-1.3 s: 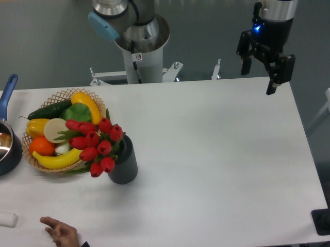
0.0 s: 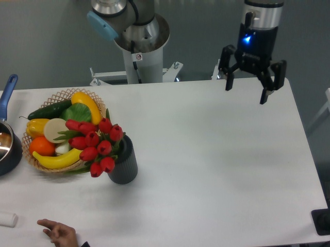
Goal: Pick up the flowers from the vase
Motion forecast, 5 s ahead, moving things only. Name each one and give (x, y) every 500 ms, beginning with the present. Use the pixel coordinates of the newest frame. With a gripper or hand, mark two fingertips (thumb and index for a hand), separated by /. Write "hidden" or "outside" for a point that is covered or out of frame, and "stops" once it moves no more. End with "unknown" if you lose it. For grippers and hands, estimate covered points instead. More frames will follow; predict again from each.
human hand: (43, 231)/(38, 222) (51, 240)/(34, 236) (43, 228)/(34, 237) (42, 231)/(46, 245) (41, 236)/(43, 242) (41, 240)/(41, 239) (41, 243)/(39, 238) outside outside outside outside
gripper: (262, 101)/(230, 89) (229, 122)/(199, 109) (217, 137)/(187, 124) (186, 145)/(160, 128) (153, 140)/(130, 120) (132, 140)/(111, 118) (131, 146)/(111, 124) (123, 154)/(104, 130) (114, 155)/(101, 137) (111, 153)/(103, 141) (113, 153)/(104, 141)

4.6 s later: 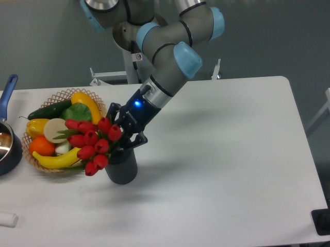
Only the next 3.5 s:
red tulip bouquet: (94, 144) (98, 146) (101, 145) (104, 135) (107, 126) (114, 115) (132, 99) (164, 105)
smartphone: hidden (39, 245) (40, 244) (37, 244) (34, 244) (32, 244) (38, 243) (43, 243)
gripper: (111, 152)/(103, 141) (114, 153)/(105, 142) (116, 152)/(105, 141) (112, 146)/(101, 134) (113, 139)/(101, 127) (126, 128)/(112, 115) (142, 113)/(126, 100) (169, 113)/(153, 101)

